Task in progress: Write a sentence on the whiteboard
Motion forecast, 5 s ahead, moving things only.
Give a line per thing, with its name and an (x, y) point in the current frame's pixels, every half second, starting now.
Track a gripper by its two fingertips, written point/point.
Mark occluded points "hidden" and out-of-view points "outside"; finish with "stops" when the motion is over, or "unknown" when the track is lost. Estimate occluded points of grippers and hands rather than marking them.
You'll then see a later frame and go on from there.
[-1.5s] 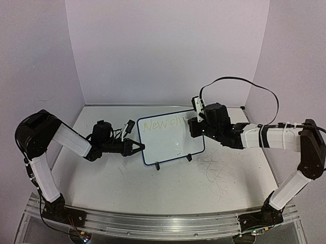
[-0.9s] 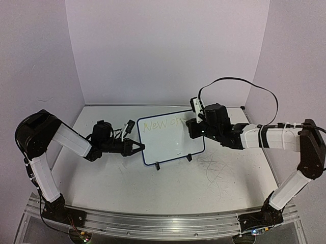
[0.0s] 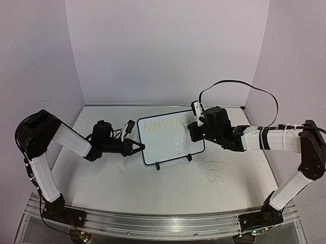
white marker pen: (188, 126) (190, 124) (191, 122) (191, 123) (192, 122) (192, 119) (191, 120) (191, 121) (192, 122) (192, 122) (192, 119)
right gripper: (187, 127)/(188, 124) (188, 125)/(190, 122) (189, 123)/(191, 121) (189, 124)/(191, 121) (190, 123)/(192, 121) (190, 120)/(192, 118) (190, 121)/(191, 118) (190, 122)/(191, 120) (190, 124)/(192, 121) (191, 123)/(192, 120) (191, 120)/(192, 117)

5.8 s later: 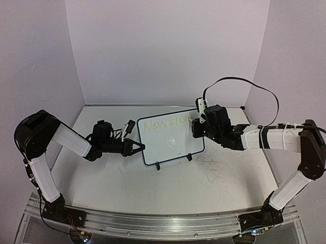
white marker pen: (193, 121) (194, 123) (197, 116) (197, 116) (196, 118) (197, 118) (198, 118) (197, 120) (195, 120) (195, 122) (196, 122)
right gripper: (192, 122)/(193, 119) (192, 124)/(194, 122) (196, 117)/(197, 115) (195, 117)/(197, 115) (194, 119)/(196, 116) (195, 119)/(197, 116) (196, 119)/(198, 117) (195, 121)/(197, 118) (194, 121)/(195, 118) (193, 123)/(195, 120) (195, 123)/(196, 121)

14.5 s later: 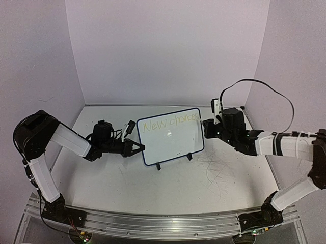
white marker pen: (204, 121) (199, 122) (195, 123) (187, 123) (167, 120) (166, 121) (165, 122) (163, 123) (159, 127) (158, 133) (160, 138)
left gripper: (145, 148)/(145, 146) (143, 148)/(143, 145) (141, 147)/(141, 144) (139, 146)/(138, 143) (137, 142)/(136, 138) (140, 144)/(139, 141) (141, 144)/(141, 141) (143, 145)/(143, 142) stops
right gripper: (202, 123)/(204, 120) (198, 123)/(199, 121) (193, 124)/(195, 121) (185, 124)/(186, 121) (166, 121)/(167, 119) (164, 122)/(166, 119) (163, 123)/(165, 120) (162, 124)/(163, 122) (157, 128)/(158, 125) (156, 134)/(158, 131) (158, 139)/(160, 137)

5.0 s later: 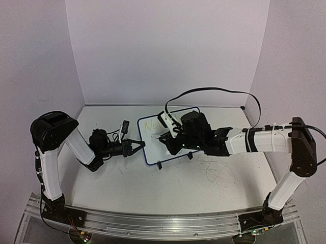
white marker pen: (160, 138) (159, 137) (159, 137) (158, 140) (158, 141) (156, 140) (155, 142) (155, 144) stops
right gripper: (158, 139)/(160, 137) (158, 138)/(159, 135) (158, 138)/(159, 135) (157, 141)/(158, 139) (156, 142)/(158, 139) (155, 141)/(156, 139) (153, 143)/(155, 140) (154, 145)/(155, 142) stops

